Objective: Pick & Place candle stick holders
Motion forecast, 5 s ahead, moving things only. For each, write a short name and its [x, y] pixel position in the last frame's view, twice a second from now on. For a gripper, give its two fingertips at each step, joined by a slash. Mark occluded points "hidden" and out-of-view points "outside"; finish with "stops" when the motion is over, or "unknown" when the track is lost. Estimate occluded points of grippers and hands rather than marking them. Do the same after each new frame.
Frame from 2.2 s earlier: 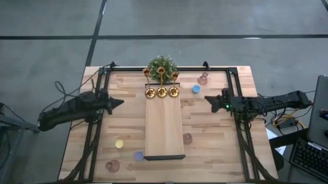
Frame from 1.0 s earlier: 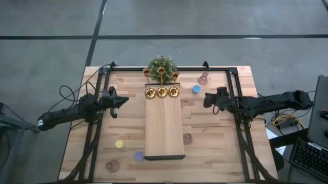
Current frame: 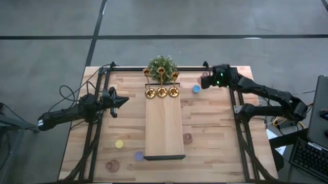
pink glass candlestick holder: [203, 79] [203, 79] [203, 79] [203, 79] [203, 79] [203, 79] [203, 79] [203, 80] [206, 82] [207, 86] [202, 96]
robot's right gripper: [201, 78]/[203, 78] [201, 78]/[202, 77] [204, 79]/[204, 77] [204, 80]/[204, 78] [203, 78]/[203, 76] [203, 78]/[203, 74] [204, 81]/[205, 78] [205, 80]/[206, 79] [209, 80]/[209, 80] [208, 85]/[208, 85] [202, 96]/[202, 95]

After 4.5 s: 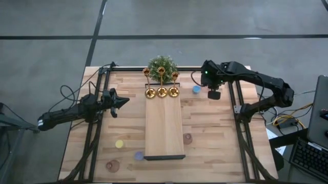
pink glass candlestick holder: [207, 86] [202, 96] [196, 104] [188, 112] [181, 118] [170, 121] [167, 119] [165, 117] [163, 116] [165, 109] [165, 108]
robot's right gripper: [208, 85]/[208, 85] [202, 96]/[202, 95] [195, 106]/[195, 105] [191, 111]/[191, 110] [189, 116]/[189, 115] [173, 121]/[173, 121] [169, 117]/[169, 116] [168, 112]/[168, 110] [166, 111]/[166, 108] [163, 108]/[163, 104] [168, 114]/[168, 113]

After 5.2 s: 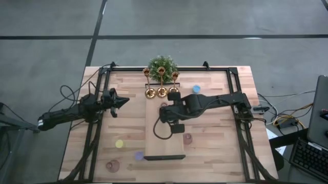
robot's right gripper: [169, 113]/[169, 113] [166, 109]/[166, 109] [163, 106]/[163, 106] [170, 116]/[170, 116] [190, 135]/[190, 135] [190, 144]/[189, 141] [192, 143]/[191, 139] [189, 142]/[188, 139] [188, 139]/[187, 136] [190, 139]/[190, 138] [198, 134]/[198, 134]

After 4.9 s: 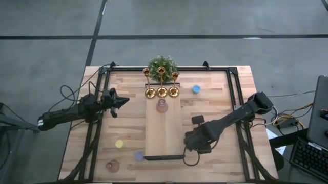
robot's right gripper: [197, 135]/[197, 135] [199, 123]/[199, 122] [184, 107]/[184, 106] [177, 104]/[177, 104] [178, 105]/[178, 105] [175, 106]/[175, 104] [174, 107]/[174, 105] [176, 105]/[176, 101] [191, 94]/[193, 91] [202, 90]/[204, 89] [201, 86]/[204, 85]

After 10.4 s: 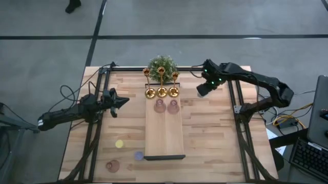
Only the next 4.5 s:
blue candle: [201, 94] [196, 108] [188, 119] hidden hidden hidden hidden [175, 125] stops
robot's right gripper: [204, 90]/[204, 90] [201, 105]/[201, 105] [190, 117]/[190, 117] [180, 120]/[180, 120] [177, 121]/[177, 121] [178, 121]/[178, 120] [173, 120]/[176, 117] [174, 108]/[177, 106] [175, 105]/[175, 105] [178, 102]/[178, 102]

